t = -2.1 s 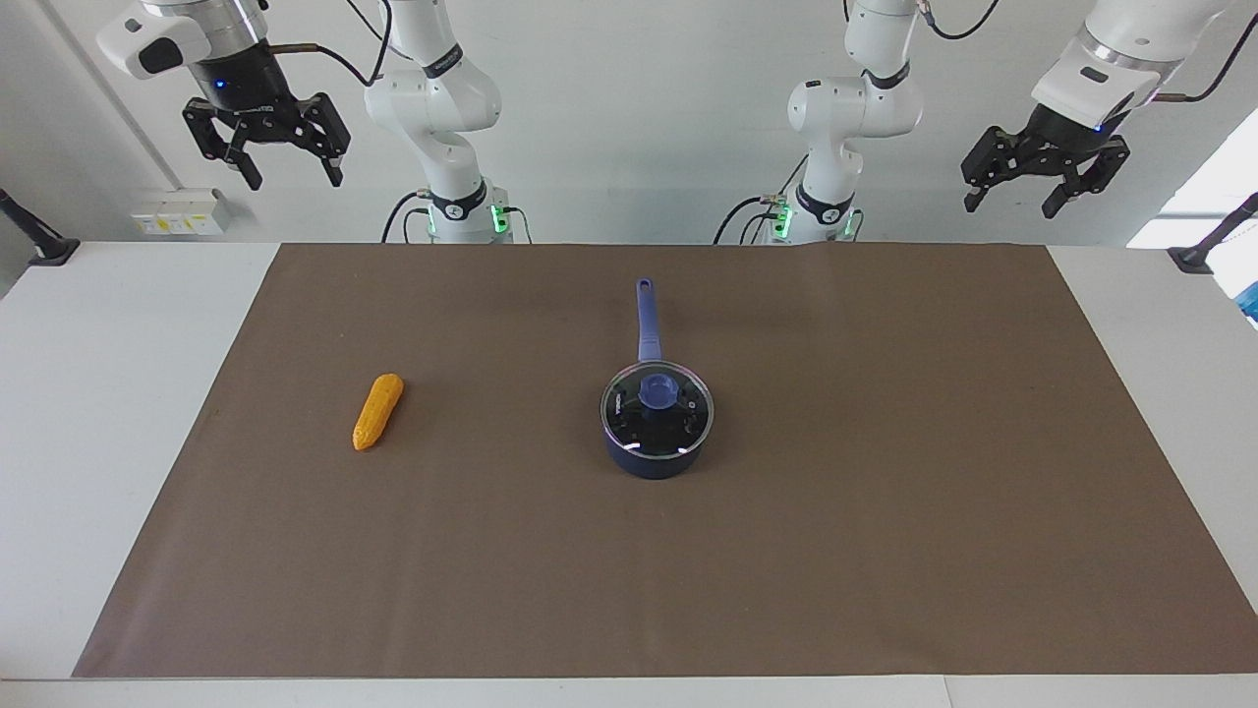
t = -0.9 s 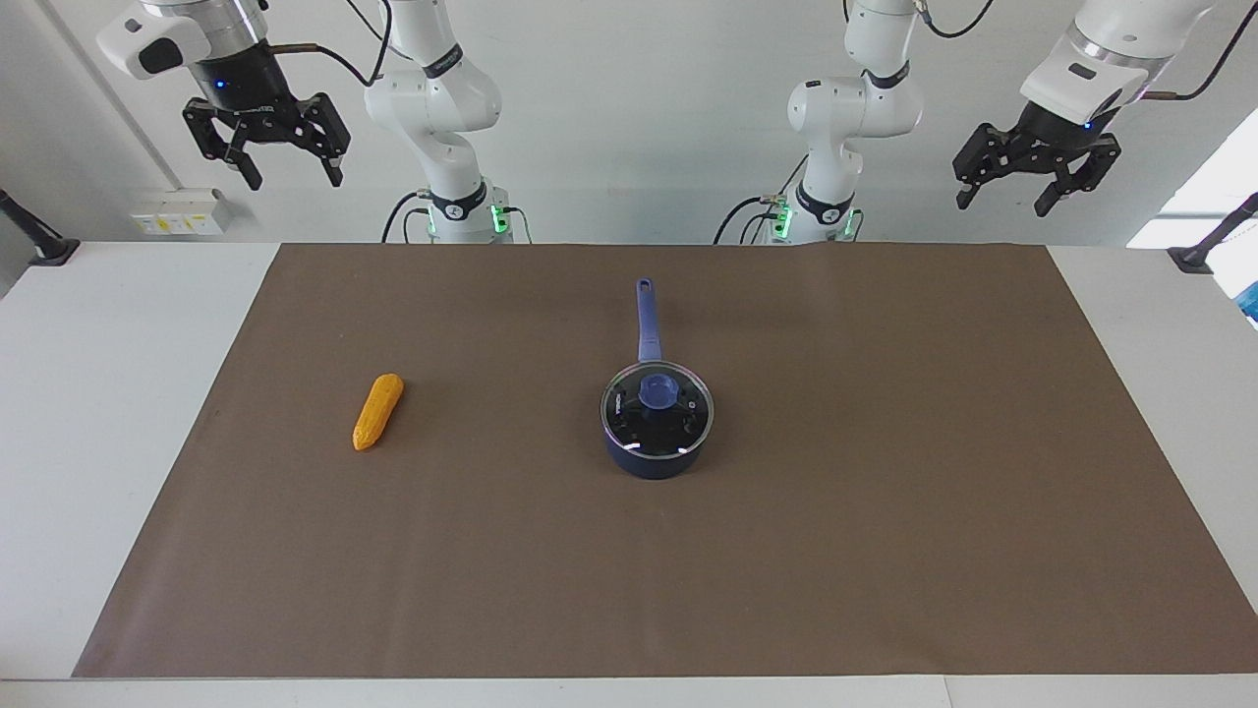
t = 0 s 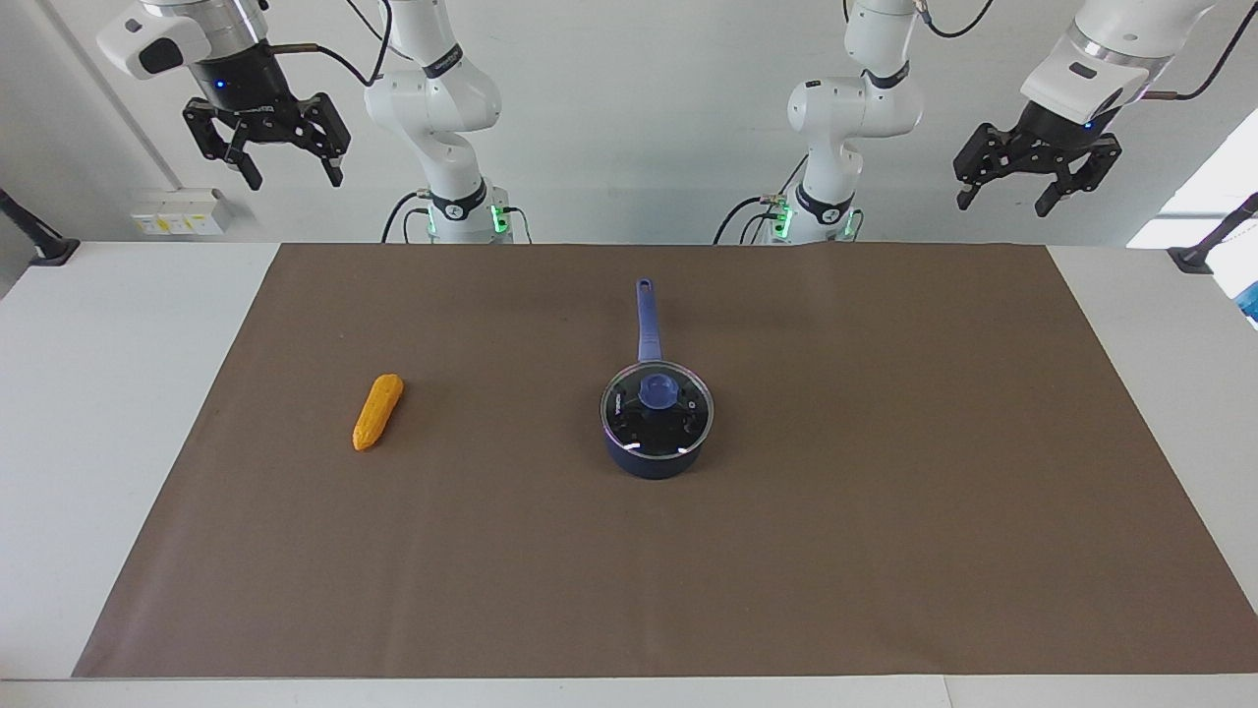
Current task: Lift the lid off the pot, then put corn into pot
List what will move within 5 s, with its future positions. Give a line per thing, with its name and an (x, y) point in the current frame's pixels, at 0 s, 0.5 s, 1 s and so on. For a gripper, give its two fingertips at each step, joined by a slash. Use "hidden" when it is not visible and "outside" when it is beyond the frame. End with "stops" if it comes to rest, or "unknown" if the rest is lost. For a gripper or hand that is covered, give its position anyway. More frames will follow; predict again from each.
yellow corn cob: (377, 411) (377, 411) (377, 411) (377, 411) (377, 411) (377, 411) (377, 411) (377, 411) (377, 412) (369, 412) (352, 399)
robot's left gripper: (967, 203)/(1041, 209) (947, 211)/(1022, 219) (870, 246)/(942, 255) (795, 283)/(864, 292) (715, 316)/(780, 323) (663, 353)/(724, 357) (637, 370)/(696, 375) (631, 378)/(689, 384) (628, 390)/(685, 395) (634, 393)/(679, 397) (641, 397)/(678, 400)
robot's right gripper: (259, 184)/(334, 181) (259, 184)/(334, 181) (275, 219)/(346, 216) (307, 326)/(371, 324) (338, 399)/(395, 398) (356, 408)/(408, 409) (352, 408)/(404, 410) (354, 409)/(402, 411) (367, 413)/(395, 414) (360, 422)/(382, 424) (341, 400)/(364, 403)

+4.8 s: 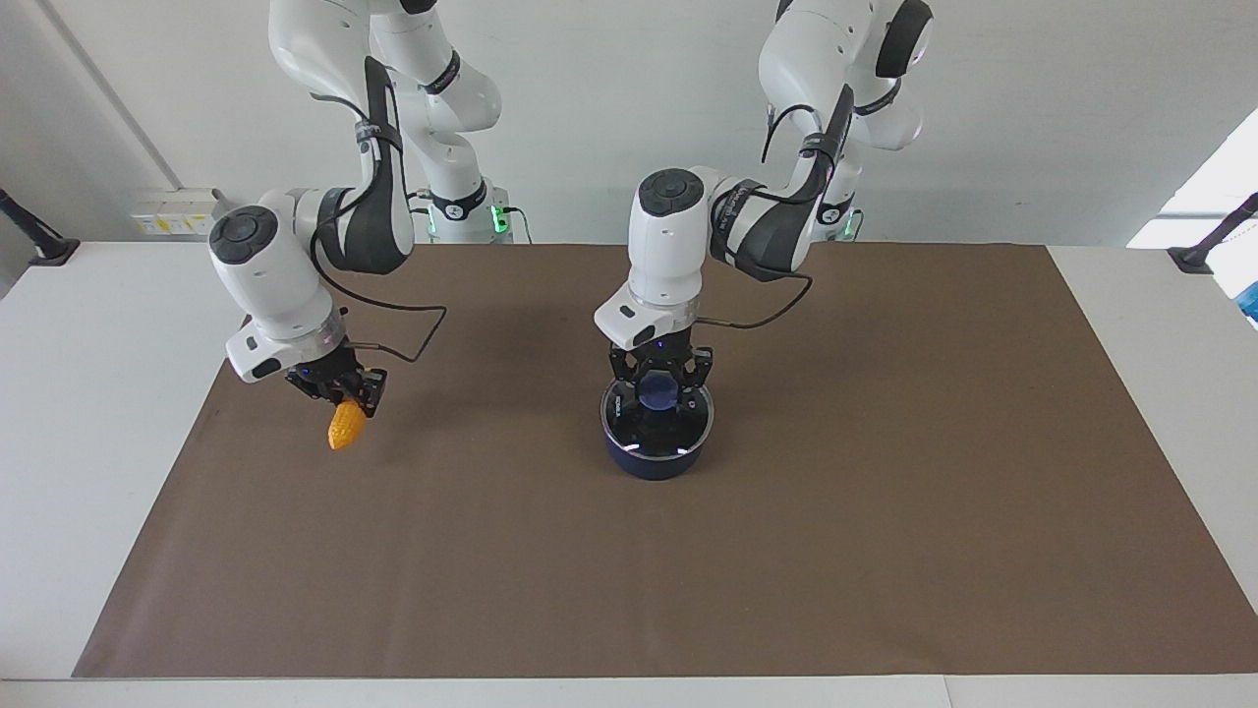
yellow corn cob: (354, 411) (348, 378) (361, 340) (417, 338) (564, 353) (642, 378) (664, 406) (660, 409) (654, 418) (644, 425) (641, 425)
glass lid with blue knob: (657, 407) (659, 408) (678, 393) (736, 409) (875, 453) (938, 461) (954, 474) (950, 475) stops
robot's left gripper: (640, 396)/(677, 399) (642, 397)/(680, 400) (669, 374)/(708, 377) (772, 411)/(813, 413) (874, 435)/(914, 441) (938, 447)/(977, 454) (949, 462)/(988, 470) (945, 466)/(983, 474) (939, 457)/(976, 465) (942, 447)/(1002, 460) (953, 383)/(1020, 396)
robot's right gripper: (347, 410)/(370, 412) (342, 377)/(365, 381) (361, 335)/(384, 341) (451, 340)/(473, 347) (569, 353)/(591, 359) (639, 386)/(660, 391) (656, 410)/(678, 415) (652, 413)/(673, 417) (635, 408)/(682, 417) (605, 395)/(659, 406) (482, 357)/(541, 364)

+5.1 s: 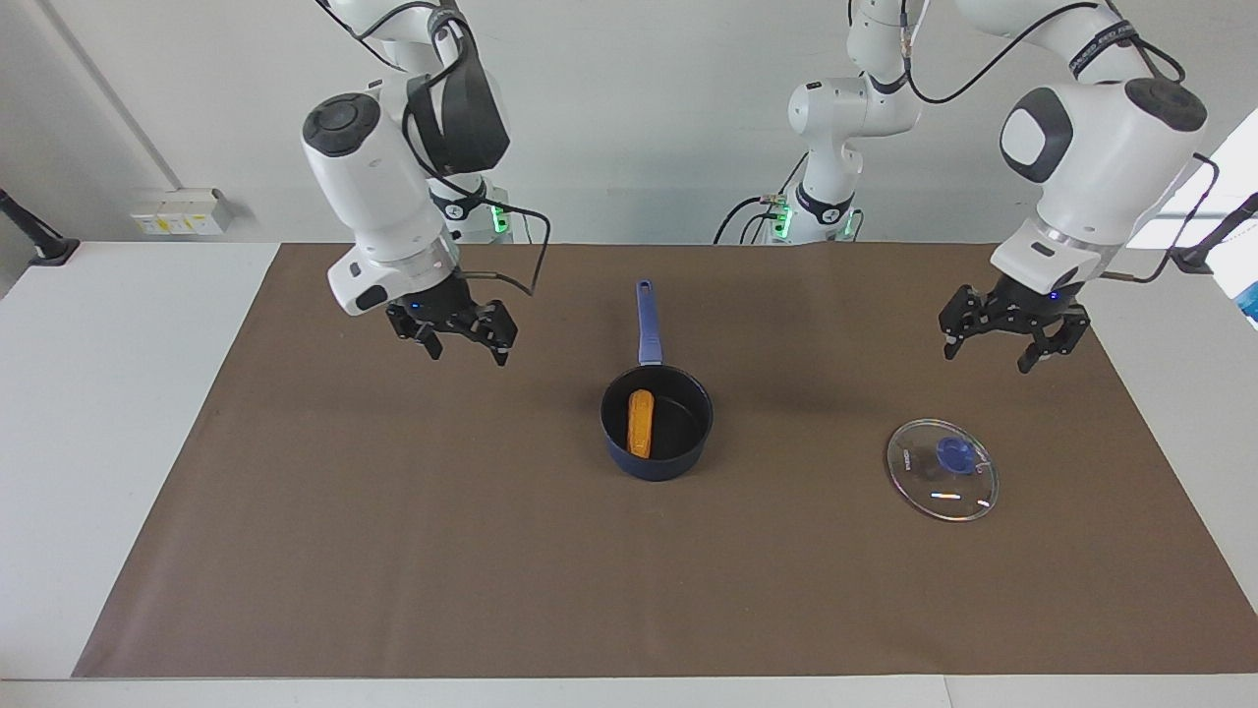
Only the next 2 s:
robot's left gripper: (953, 357)/(1022, 369) (959, 269)/(1034, 279) (934, 235)/(1010, 243) (951, 227)/(1026, 233) (970, 225)/(1045, 226)
robot's right gripper: (440, 354)/(500, 360) (354, 310)/(420, 313) (309, 271)/(379, 269) (298, 269)/(368, 268) (290, 238)/(360, 237)

